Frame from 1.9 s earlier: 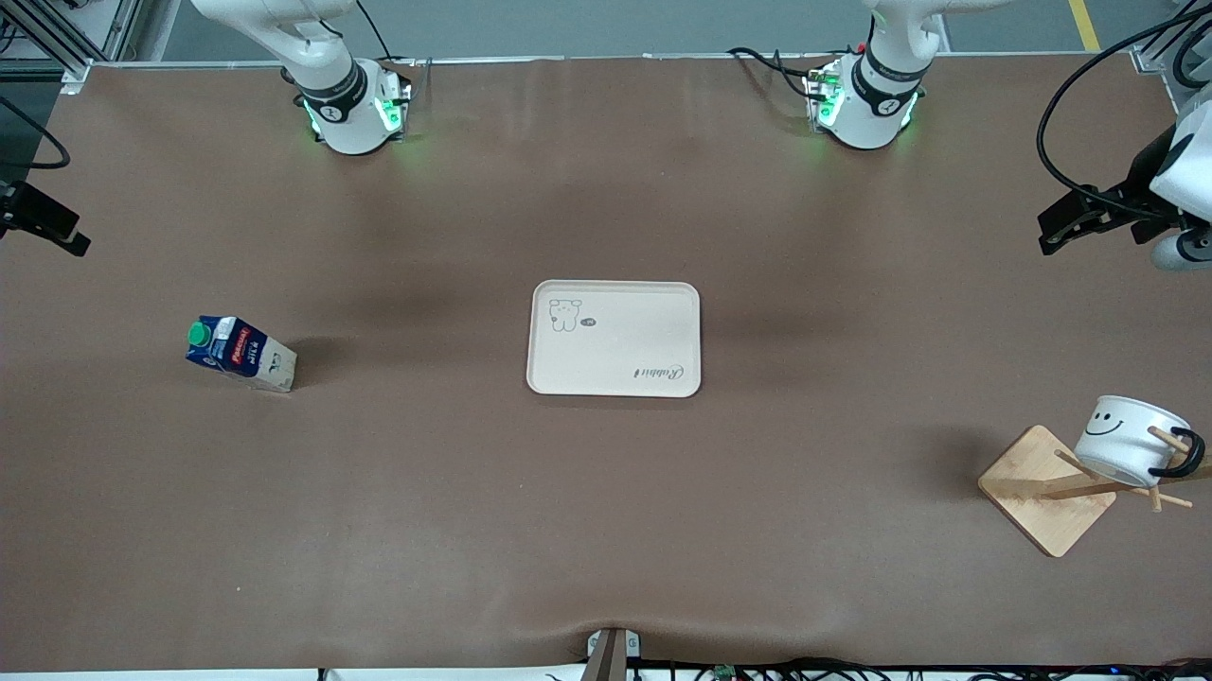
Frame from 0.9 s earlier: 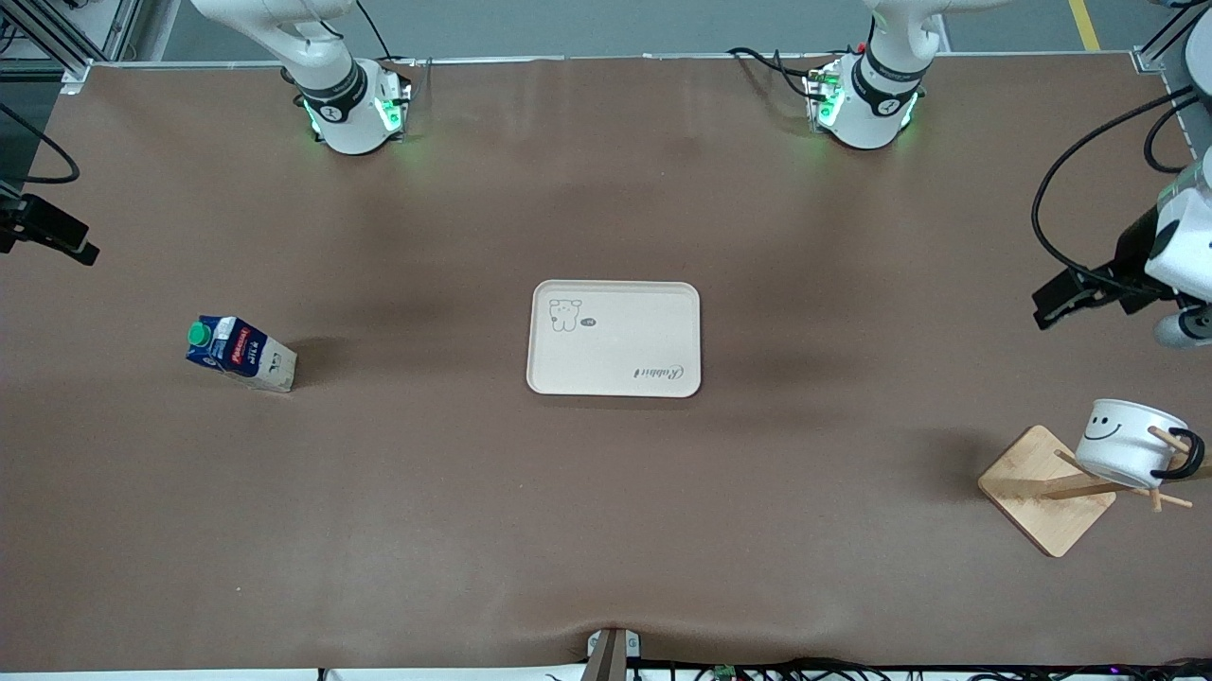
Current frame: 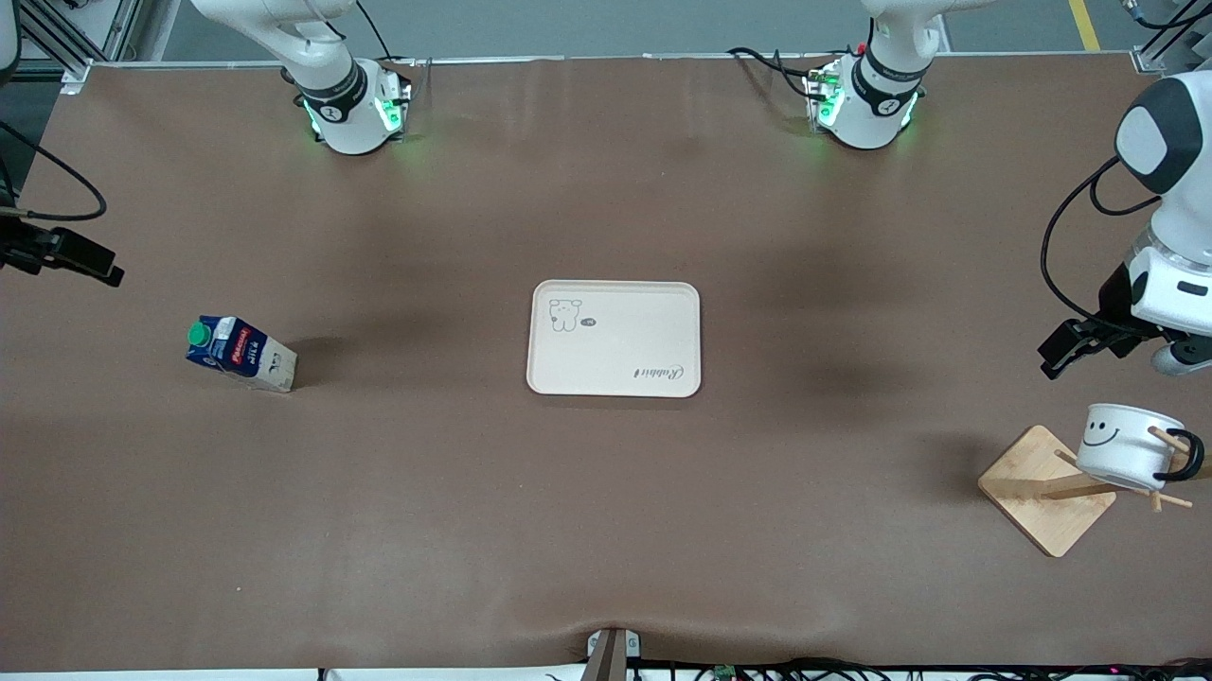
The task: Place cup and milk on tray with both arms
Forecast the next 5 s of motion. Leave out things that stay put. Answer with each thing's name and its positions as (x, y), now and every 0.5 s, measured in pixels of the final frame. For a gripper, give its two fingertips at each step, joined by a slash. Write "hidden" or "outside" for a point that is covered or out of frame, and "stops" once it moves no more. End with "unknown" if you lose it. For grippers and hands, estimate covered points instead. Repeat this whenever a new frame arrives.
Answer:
white smiley cup: (1134, 446) (1134, 445) (1134, 445) (1134, 445) (1134, 445) (1137, 447) (1135, 448) (1122, 448) (1123, 454) (1068, 432) (961, 396)
robot's left gripper: (1051, 374)/(1113, 354) (1036, 371)/(1090, 346) (1077, 388)/(1133, 364) (1072, 411)/(1128, 391) (1075, 422)/(1129, 405) (1088, 423)/(1115, 416) (1090, 423)/(1102, 420) (1074, 427)/(1079, 425) (1073, 430)/(1079, 429) (1022, 407)/(1029, 407) (919, 362)/(925, 361)
robot's right gripper: (43, 267)/(117, 278) (51, 278)/(124, 289) (65, 287)/(136, 298) (80, 309)/(150, 320) (105, 326)/(171, 337) (139, 331)/(200, 341) (166, 340)/(222, 351) (181, 338)/(235, 348) (190, 338)/(236, 347) (199, 338)/(232, 345) (190, 346)/(223, 352)

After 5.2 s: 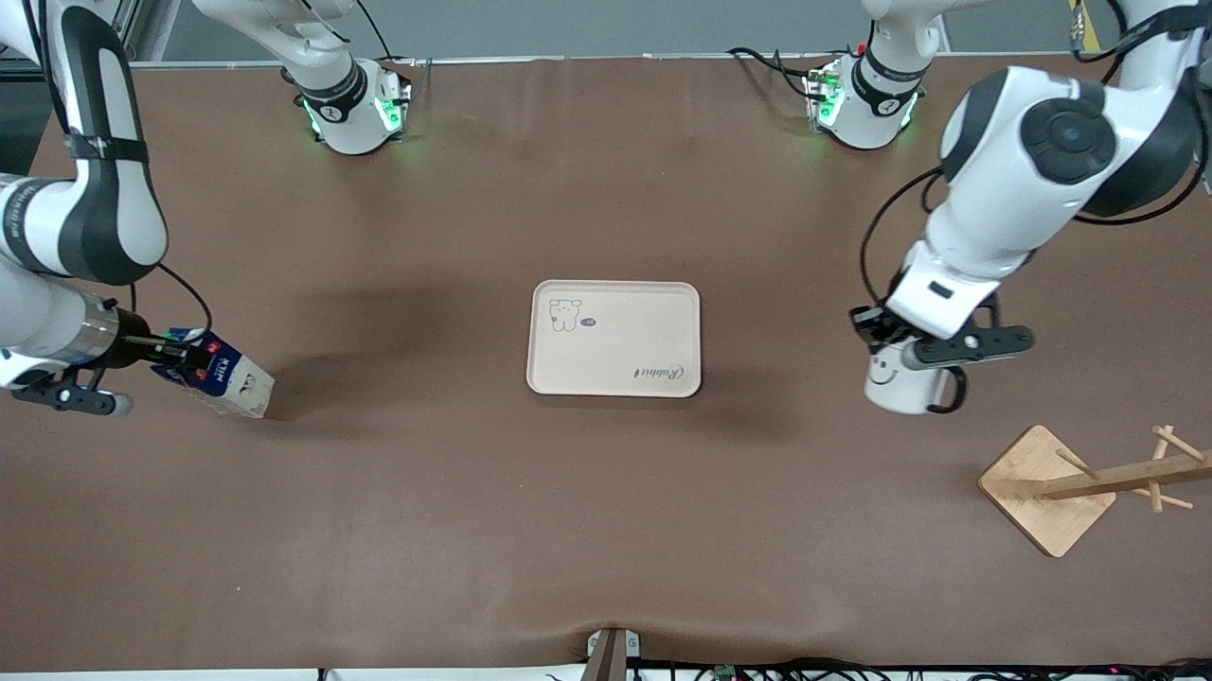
blue and white milk carton: (216, 373) (185, 388) (172, 389) (188, 379) (247, 366) (338, 346) (415, 330) (478, 320) (542, 310) (564, 305) (568, 303)
white smiley cup: (909, 378) (777, 359) (690, 332) (660, 313) (665, 307) stops
robot's left gripper: (868, 348)/(874, 347) (740, 335)/(746, 334) (662, 309)/(666, 307) (631, 285)/(635, 284) (638, 295)/(642, 293) (628, 313)/(658, 300) (671, 356)/(721, 331) (816, 374)/(873, 346) (935, 358)/(1001, 330) (991, 314)/(1067, 288) (1038, 266)/(1119, 249)
robot's right gripper: (167, 356)/(201, 363) (132, 367)/(169, 374) (118, 369)/(157, 375) (131, 356)/(170, 361) (181, 344)/(219, 350) (291, 322)/(331, 327) (411, 294)/(448, 297) (488, 292)/(523, 299) (523, 289)/(556, 295) (541, 289)/(574, 293) (540, 289)/(582, 295)

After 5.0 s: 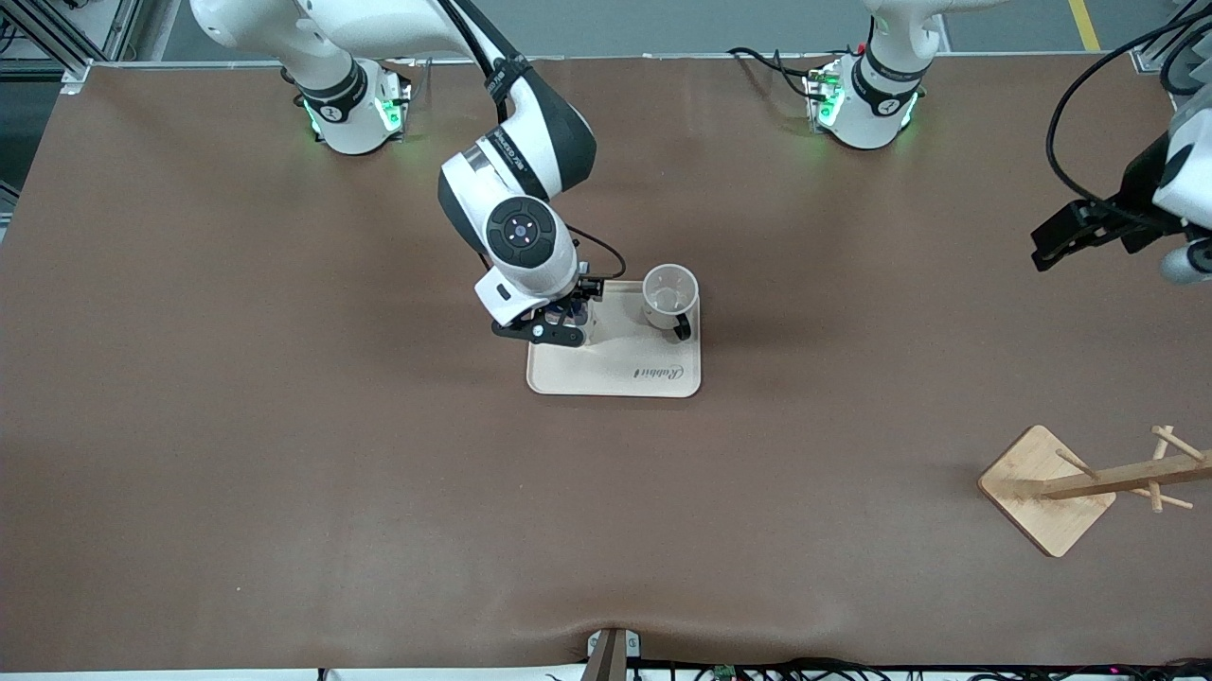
robot's left gripper: (1040, 264)/(1121, 247) (1031, 232)/(1112, 221) (1023, 227)/(1104, 216) stops
robot's right gripper: (539, 289)/(583, 295) (533, 289)/(586, 296) (535, 292)/(590, 300) (495, 322)/(555, 333) (335, 325)/(403, 339) (186, 298)/(265, 298) (103, 277)/(175, 285) (76, 278)/(147, 289) (49, 268)/(124, 279) (47, 267)/(121, 280) (32, 268)/(101, 284)

